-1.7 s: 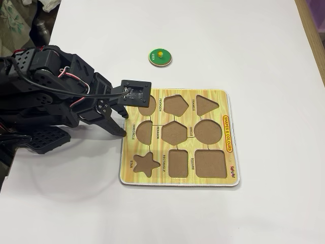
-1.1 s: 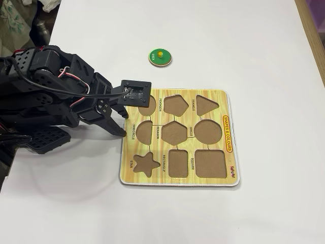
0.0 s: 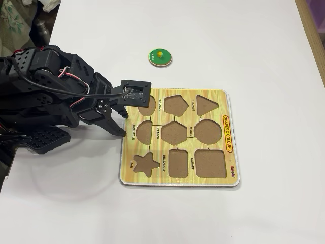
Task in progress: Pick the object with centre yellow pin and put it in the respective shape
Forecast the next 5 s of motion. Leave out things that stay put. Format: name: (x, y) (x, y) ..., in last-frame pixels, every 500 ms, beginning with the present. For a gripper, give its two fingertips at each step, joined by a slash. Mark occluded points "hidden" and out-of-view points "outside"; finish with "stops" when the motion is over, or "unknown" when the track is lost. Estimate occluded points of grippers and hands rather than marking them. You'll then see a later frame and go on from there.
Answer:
gripper: (127, 121)/(124, 135) (127, 121)/(124, 135) (121, 117)/(118, 132) (115, 98)/(112, 114) (139, 64)/(144, 77) (143, 46)/(152, 56) (144, 54)/(152, 63) (151, 62)/(158, 72) (167, 56)/(174, 66) (161, 43)/(170, 52) (159, 46)/(168, 54)

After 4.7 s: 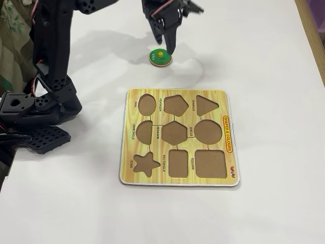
green round puzzle piece with yellow pin: (160, 57) (161, 59) (162, 61) (162, 62) (164, 63) (165, 65) (165, 65) (165, 65) (170, 49) (193, 55) (205, 85)
gripper: (160, 46)/(169, 55) (159, 45)/(168, 53) (156, 53)/(165, 61) (164, 61)/(172, 71) (164, 61)/(172, 70) (163, 63)/(166, 66) (162, 64)/(165, 67) (163, 62)/(164, 64) (170, 46)/(171, 48) (193, 54)/(195, 56) (205, 84)/(206, 86)

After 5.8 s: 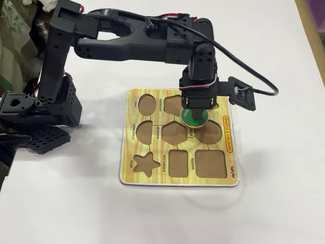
green round puzzle piece with yellow pin: (194, 115) (207, 117) (207, 123) (208, 129) stops
gripper: (195, 112)/(194, 115) (207, 113)/(207, 116) (209, 116)/(210, 119) (209, 121)/(209, 124) (209, 129)/(209, 131) (209, 125)/(210, 128) (209, 124)/(209, 127) (209, 126)/(209, 129) (209, 126)/(210, 138) (203, 115)/(204, 127) (176, 111)/(177, 122)

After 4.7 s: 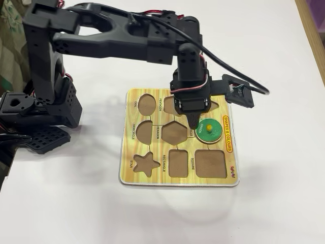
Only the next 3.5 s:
gripper: (192, 114)/(193, 126) (169, 106)/(169, 118) (154, 97)/(154, 109) (149, 78)/(148, 91) (133, 85)/(132, 97) (129, 113)/(128, 124) (125, 121)/(124, 132) (125, 121)/(124, 132)

